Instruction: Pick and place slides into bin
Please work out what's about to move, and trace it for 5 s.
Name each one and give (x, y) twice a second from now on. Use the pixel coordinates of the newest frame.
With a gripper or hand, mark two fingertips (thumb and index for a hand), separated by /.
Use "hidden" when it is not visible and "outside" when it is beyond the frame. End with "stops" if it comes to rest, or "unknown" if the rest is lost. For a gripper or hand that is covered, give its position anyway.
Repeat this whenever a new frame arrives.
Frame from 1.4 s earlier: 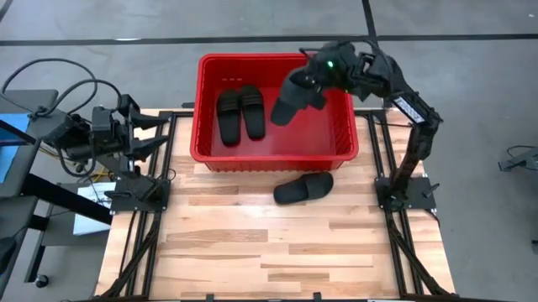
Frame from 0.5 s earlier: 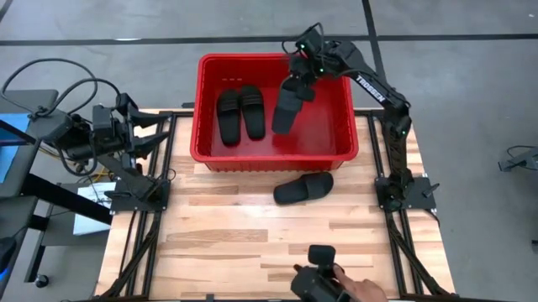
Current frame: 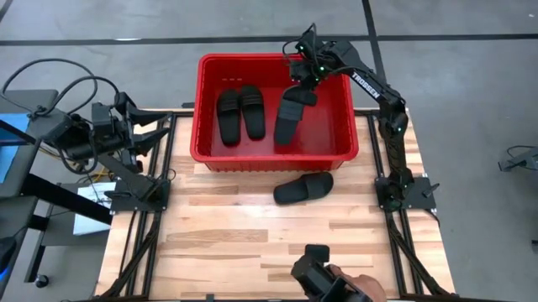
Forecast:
black slide sandal: (290, 116) (289, 119) (287, 123) (285, 127) stops
human hand: (308, 270)/(330, 265) (305, 268)/(324, 262) (302, 267)/(319, 258) (298, 263)/(314, 254) (300, 264)/(313, 253) (314, 283)/(325, 267) (332, 299)/(343, 288) outside outside outside outside
robot's left gripper: (168, 114)/(170, 129) (168, 114)/(170, 128) (168, 114)/(170, 128) (168, 114)/(170, 128) (168, 115)/(171, 129) (169, 116)/(171, 130) (170, 117)/(172, 132) (170, 119)/(173, 133) (172, 124)/(173, 140) (173, 128)/(174, 144) (173, 129)/(174, 144)
robot's right gripper: (299, 87)/(299, 87) (298, 90)/(298, 90) (289, 97)/(289, 97) (289, 97)/(289, 97) (287, 97)/(288, 92) (289, 84)/(291, 77) (305, 72)/(310, 64) (318, 114)/(322, 107) (325, 160)/(331, 154) (331, 191)/(339, 187) (308, 202)/(316, 199)

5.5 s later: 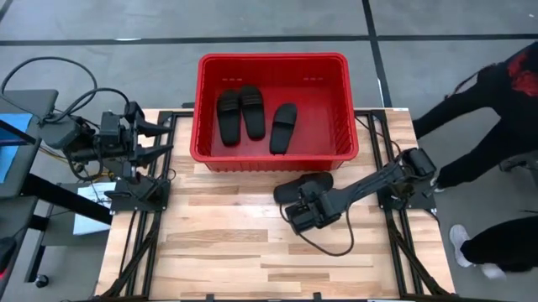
black slide sandal: (303, 188) (303, 188) (303, 188) (303, 188) (303, 188) (303, 190) (302, 197) (300, 218) (297, 223) (291, 208) (288, 187)
robot's right gripper: (300, 206)/(311, 201) (301, 198)/(312, 194) (304, 193)/(315, 188) (304, 195)/(314, 190) (305, 196)/(315, 191) (308, 195)/(311, 194) (311, 205)/(311, 205) (310, 220)/(310, 220) (310, 218)/(310, 218) (302, 200)/(302, 200) (297, 169)/(297, 169)

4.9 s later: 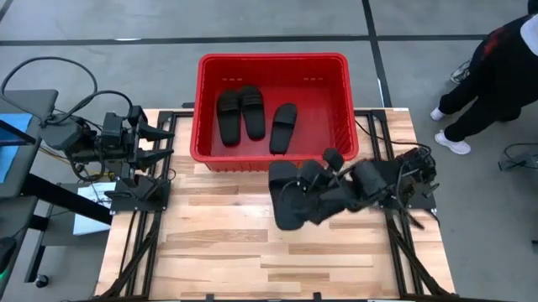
black slide sandal: (286, 195) (297, 155) (308, 114) (311, 104) (312, 103) (314, 101) (313, 103) (310, 111) (309, 114) (313, 118) (314, 118)
robot's left gripper: (176, 136)/(175, 151) (175, 134)/(175, 149) (173, 125)/(175, 140) (172, 121)/(175, 135) (171, 117)/(174, 131) (166, 108)/(172, 121) stops
robot's right gripper: (298, 178)/(298, 178) (302, 126)/(302, 126) (319, 94)/(319, 94) (318, 89)/(318, 89) (314, 95)/(314, 95) (317, 91)/(317, 91) (316, 93)/(316, 93) (313, 103)/(313, 103) (314, 107)/(314, 107) (314, 112)/(317, 108) (313, 114)/(318, 107)

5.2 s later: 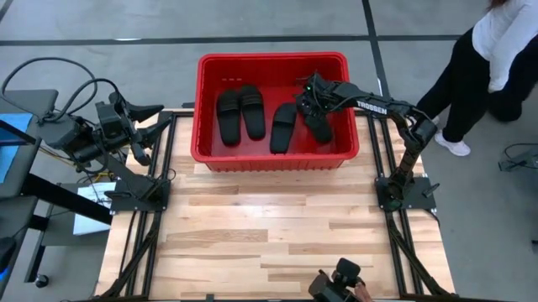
human hand: (346, 295)/(358, 283) outside outside outside (321, 300)/(331, 294) (322, 299)/(334, 290) (298, 299)/(308, 290) (286, 294)/(295, 285) (283, 291)/(292, 280) (290, 291)/(300, 280) (297, 290)/(307, 279)
robot's left gripper: (165, 107)/(171, 120) (165, 107)/(171, 120) (166, 108)/(172, 121) (162, 104)/(169, 117) (147, 92)/(154, 104) (143, 91)/(149, 105) (144, 92)/(149, 105) (146, 96)/(151, 110) stops
robot's right gripper: (314, 113)/(318, 106) (308, 92)/(313, 85) (314, 65)/(320, 57) (296, 77)/(298, 72) (277, 97)/(277, 97) (285, 120)/(285, 120) (284, 121)/(284, 121) (275, 122)/(275, 122) (270, 121)/(270, 121) (279, 124)/(279, 124) (290, 122)/(290, 122)

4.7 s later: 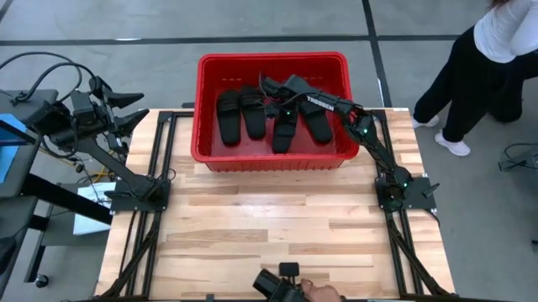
human hand: (294, 291)/(304, 280) (299, 289)/(309, 277) (303, 288)/(314, 275) (308, 288)/(319, 276) (314, 294)/(326, 282) outside outside outside outside outside outside
robot's left gripper: (146, 96)/(151, 110) (146, 96)/(151, 110) (146, 96)/(151, 111) (147, 97)/(152, 111) (148, 99)/(152, 114) (151, 105)/(154, 121) (163, 135)/(162, 151) (180, 170)/(175, 183) (190, 177)/(185, 190) (189, 171)/(185, 183) (202, 178)/(200, 191)
robot's right gripper: (284, 125)/(284, 125) (292, 120)/(292, 120) (294, 117)/(294, 117) (298, 114)/(298, 114) (296, 98)/(296, 98) (292, 77)/(292, 77) (314, 118)/(314, 118) (318, 162)/(318, 162) (299, 187)/(299, 187) (316, 184)/(316, 184) (333, 192)/(333, 192)

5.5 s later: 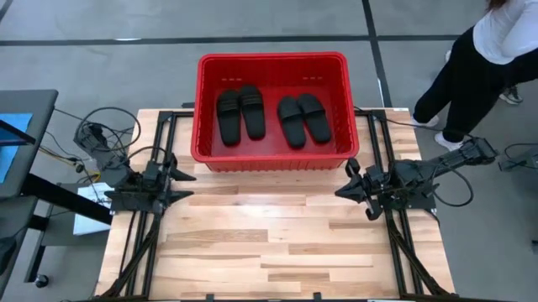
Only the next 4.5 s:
robot's left gripper: (197, 179)/(195, 192) (194, 205)/(187, 216) (195, 210)/(187, 221) (195, 202)/(189, 214) (196, 196)/(191, 208) (199, 189)/(196, 200) (202, 191)/(200, 202) (202, 180)/(202, 190) stops
robot's right gripper: (335, 193)/(335, 193) (337, 203)/(337, 203) (343, 219)/(343, 219) (337, 210)/(337, 210) (337, 211)/(337, 211) (336, 212)/(336, 212) (331, 204)/(331, 204) (330, 198)/(330, 198) stops

